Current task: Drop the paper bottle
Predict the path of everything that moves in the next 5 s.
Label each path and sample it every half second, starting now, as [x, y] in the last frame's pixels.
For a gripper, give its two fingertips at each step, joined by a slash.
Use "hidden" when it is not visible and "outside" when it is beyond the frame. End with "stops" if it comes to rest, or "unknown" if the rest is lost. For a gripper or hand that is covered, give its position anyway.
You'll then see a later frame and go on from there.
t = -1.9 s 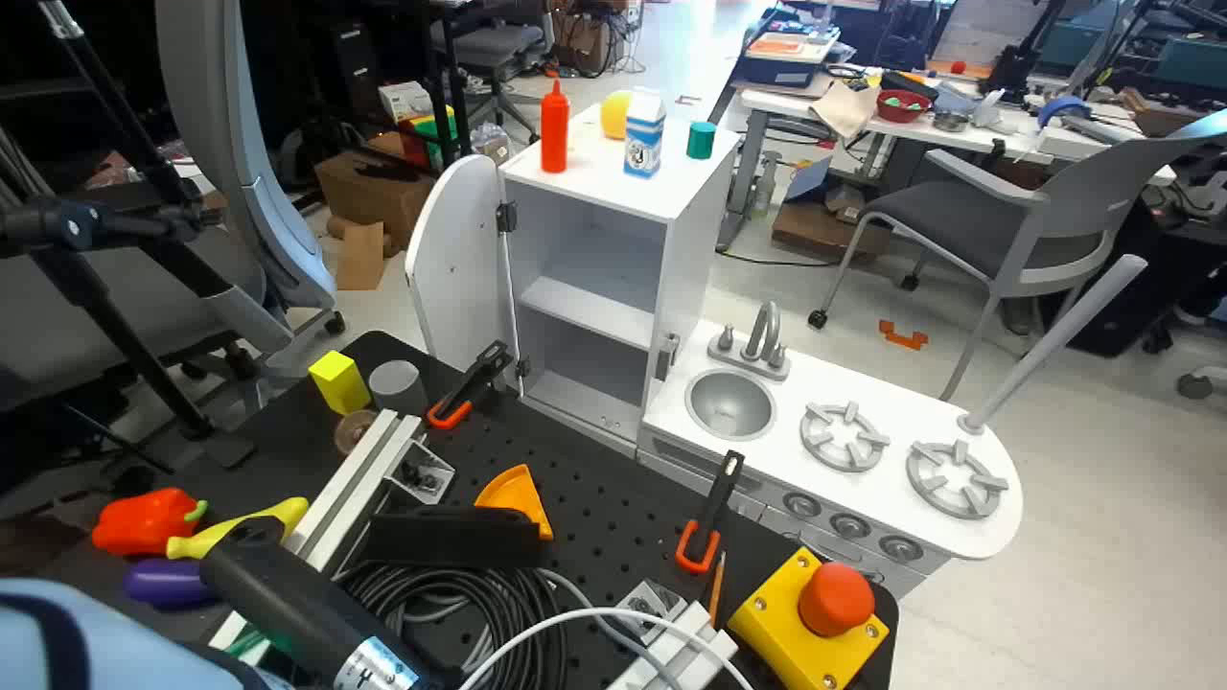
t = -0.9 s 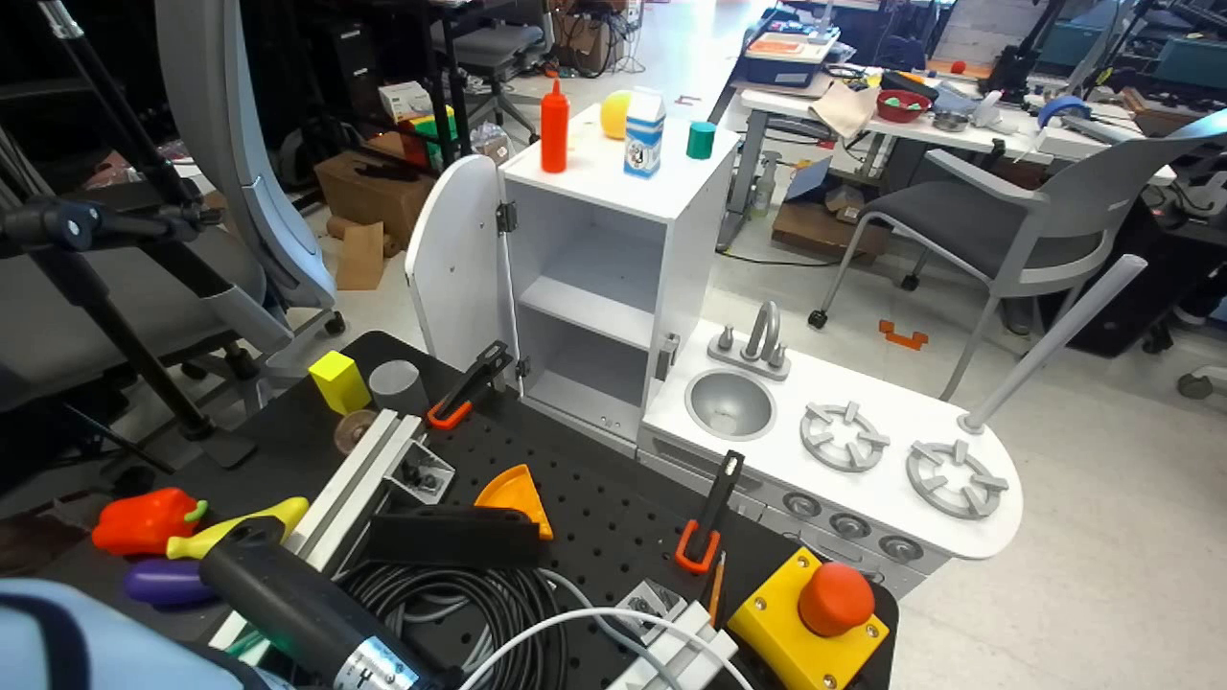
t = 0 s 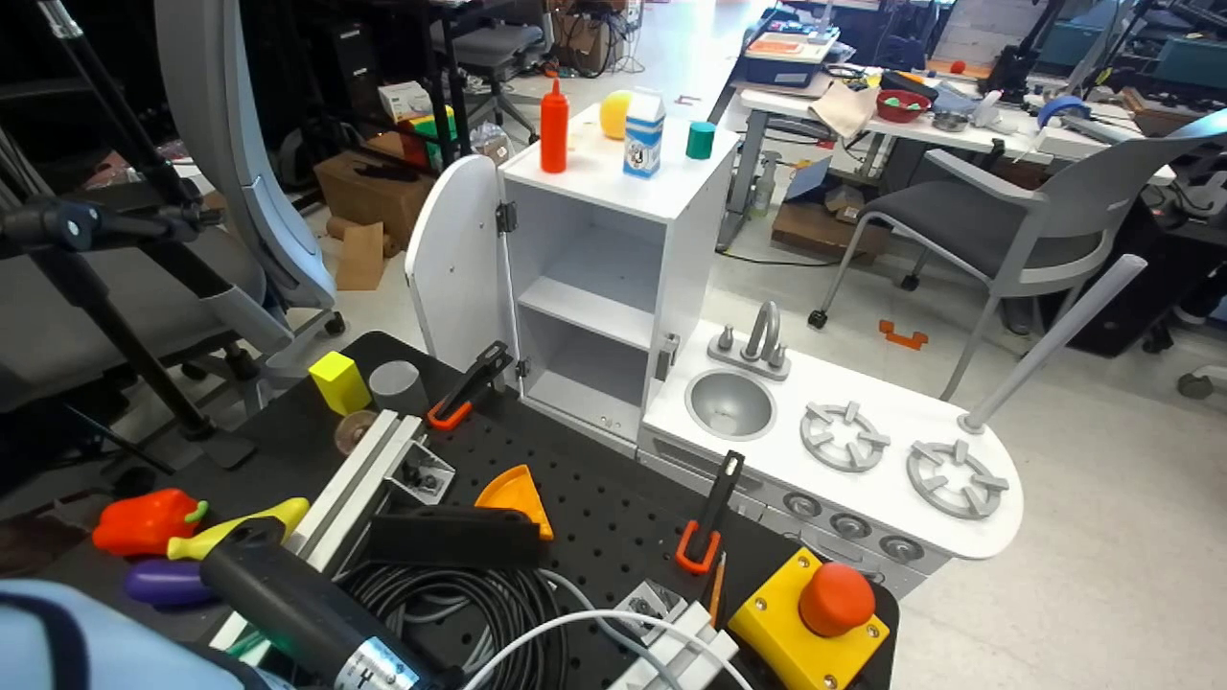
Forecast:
gripper: outside outside [680, 8]/outside [682, 57]/[634, 36] [673, 91]/[628, 71] [666, 135]/[626, 118] [654, 144]/[635, 135] [649, 140]/[631, 131] stops

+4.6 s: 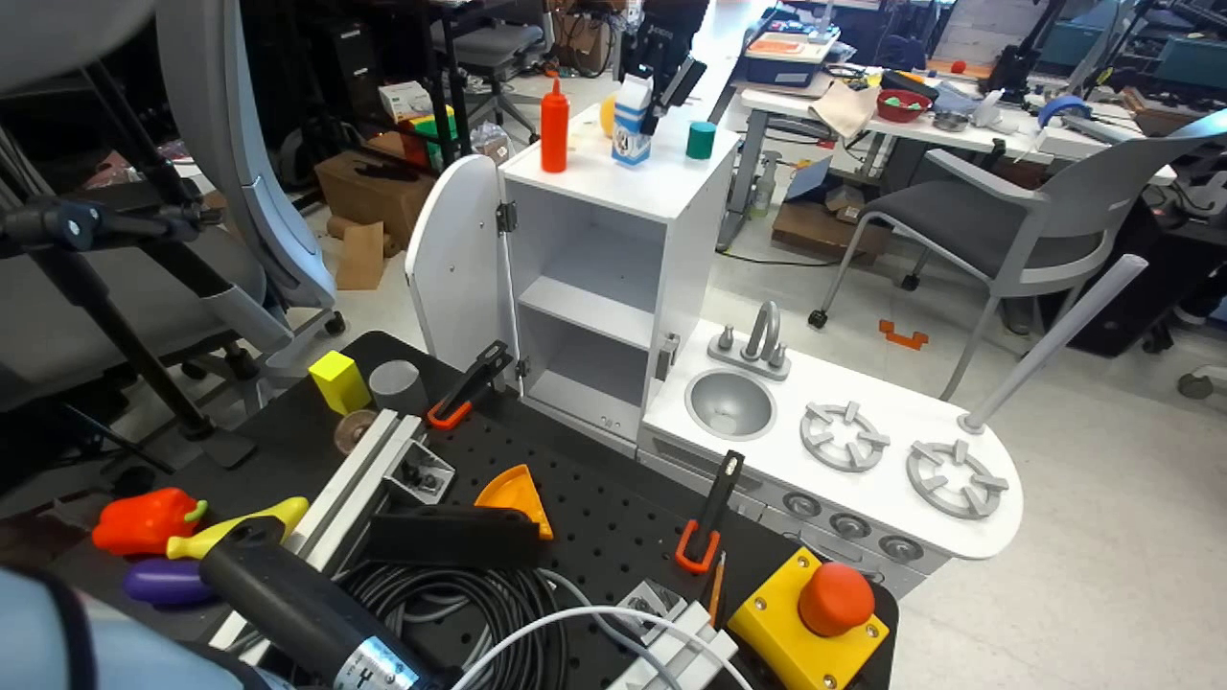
blue and white milk carton: [631, 123] [637, 114] [644, 105] [598, 6] hidden hidden hidden [648, 6] [659, 25] [676, 53] [694, 79]
yellow ball: [621, 115] [621, 115] [621, 115] [581, 105] stops
gripper: [647, 134]/[626, 124] [650, 132]/[628, 123] [658, 117]/[637, 106] outside outside outside outside [652, 7]/outside [664, 35]/[669, 25] [671, 59]/[680, 53] [688, 82]/[702, 77]

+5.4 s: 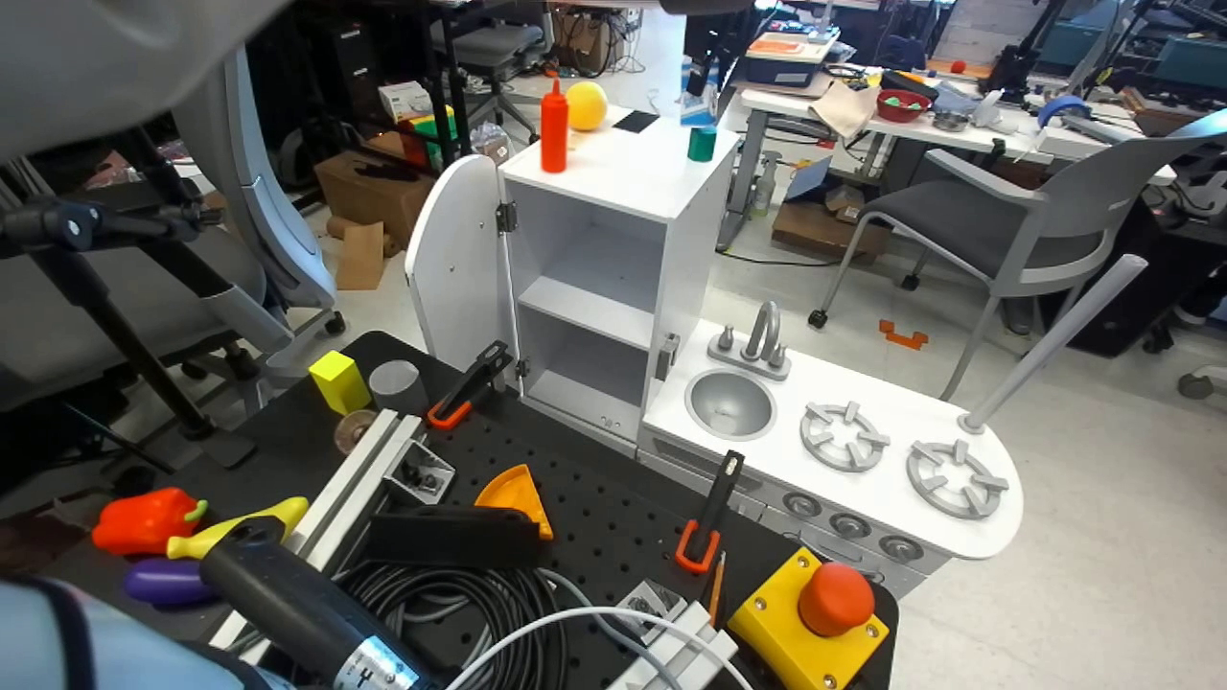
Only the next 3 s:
blue and white milk carton: [700, 94] [669, 107] [647, 116] [641, 119] [641, 118] [641, 126] [624, 145]
gripper: [695, 95]/[712, 93] [674, 103]/[693, 104] [628, 113]/[651, 127] [625, 114]/[650, 129] [633, 114]/[658, 125] [636, 111]/[666, 122] [632, 98]/[683, 113]

